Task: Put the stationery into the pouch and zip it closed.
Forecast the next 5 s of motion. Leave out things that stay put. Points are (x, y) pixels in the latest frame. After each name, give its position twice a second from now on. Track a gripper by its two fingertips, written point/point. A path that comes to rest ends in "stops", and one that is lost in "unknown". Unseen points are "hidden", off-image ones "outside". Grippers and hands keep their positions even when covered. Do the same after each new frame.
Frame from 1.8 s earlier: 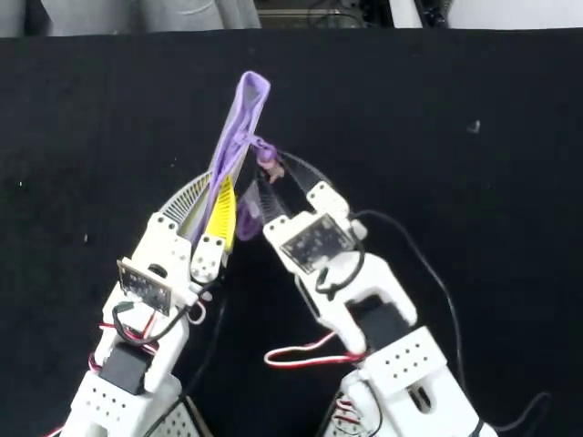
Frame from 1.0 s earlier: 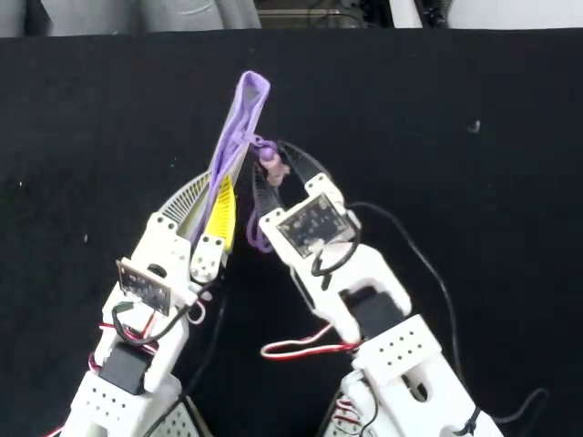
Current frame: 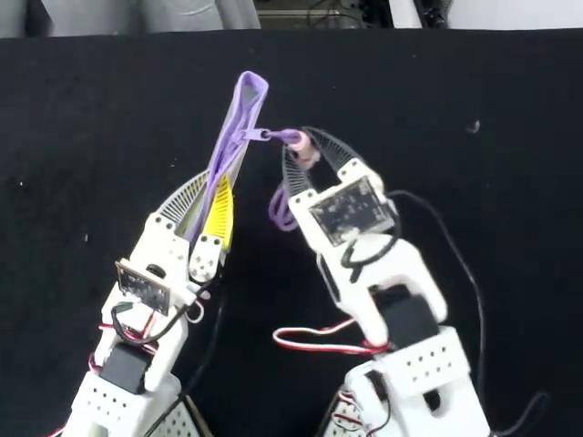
left gripper: (210, 169)/(225, 174) (208, 168)/(222, 173) (205, 167)/(218, 171) (200, 165)/(213, 169) stops
right gripper: (285, 143)/(302, 127) (287, 91)/(302, 74) (296, 41)/(310, 25) (314, 12)/(332, 0) (305, 29)/(334, 12) (277, 68)/(307, 49) (248, 107)/(279, 86) (237, 131)/(269, 107) (243, 140)/(275, 113) (249, 149)/(278, 120) (239, 173)/(264, 145)

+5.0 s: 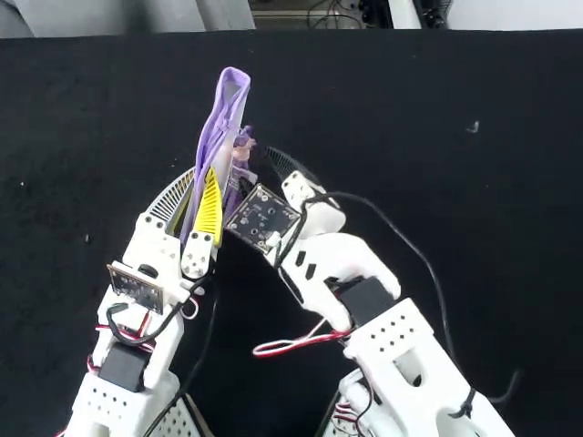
right gripper: (238, 175)/(263, 147) (234, 168)/(261, 140) (245, 155)/(274, 127) (251, 145)/(279, 120) (239, 151)/(262, 131) (231, 157)/(261, 130) (228, 150)/(258, 123) (227, 146)/(256, 120) (225, 145)/(245, 129) (231, 118)/(248, 104) (241, 85)/(255, 70)

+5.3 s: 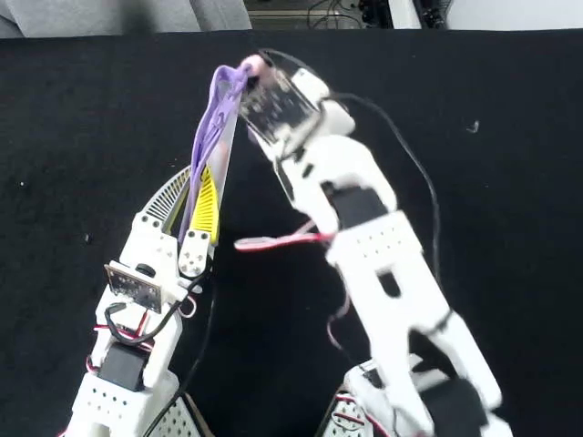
translucent purple zipper pouch: (213, 147) (216, 148) (220, 150) (226, 152) (231, 154) (228, 153) (231, 153) (265, 168) (299, 183) (312, 189) (312, 189)
left gripper: (194, 163)/(206, 165) (195, 164)/(208, 165) (199, 165)/(212, 168) (205, 168)/(218, 171) (211, 170)/(224, 174) (208, 170)/(221, 175) (201, 169)/(216, 173) (185, 161)/(209, 165) (169, 153)/(203, 157) (154, 153)/(166, 155) (127, 193)/(134, 196)
right gripper: (246, 66)/(260, 49) (254, 54)/(267, 39) (267, 46)/(279, 32) (281, 41)/(293, 29) (296, 36)/(308, 25) (359, 29)/(378, 19) (423, 27)/(451, 17) (445, 46)/(475, 33) (467, 65)/(499, 48) (488, 98)/(513, 88) (501, 144)/(518, 143)

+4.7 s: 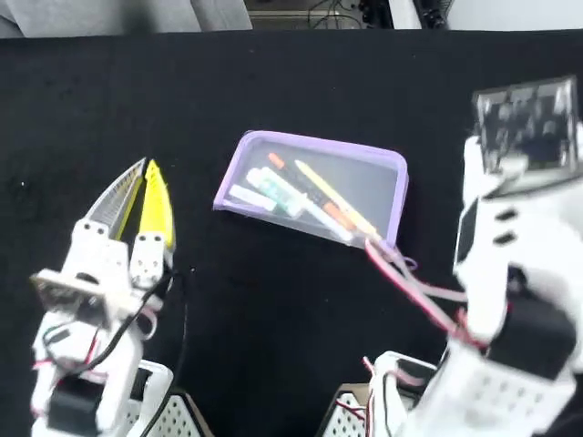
left gripper: (146, 157)/(152, 159) (115, 217)/(122, 220) (120, 249)/(126, 252) (134, 261)/(139, 264) (149, 251)/(155, 254) (141, 260)/(148, 263) (148, 270)/(155, 272) stops
right gripper: (499, 118)/(520, 115) (502, 161)/(516, 161) (481, 194)/(494, 195) (433, 214)/(444, 214) (371, 225)/(379, 223) (353, 252)/(362, 249) (352, 270)/(360, 267) (353, 282)/(362, 278) (354, 289)/(363, 285) stops

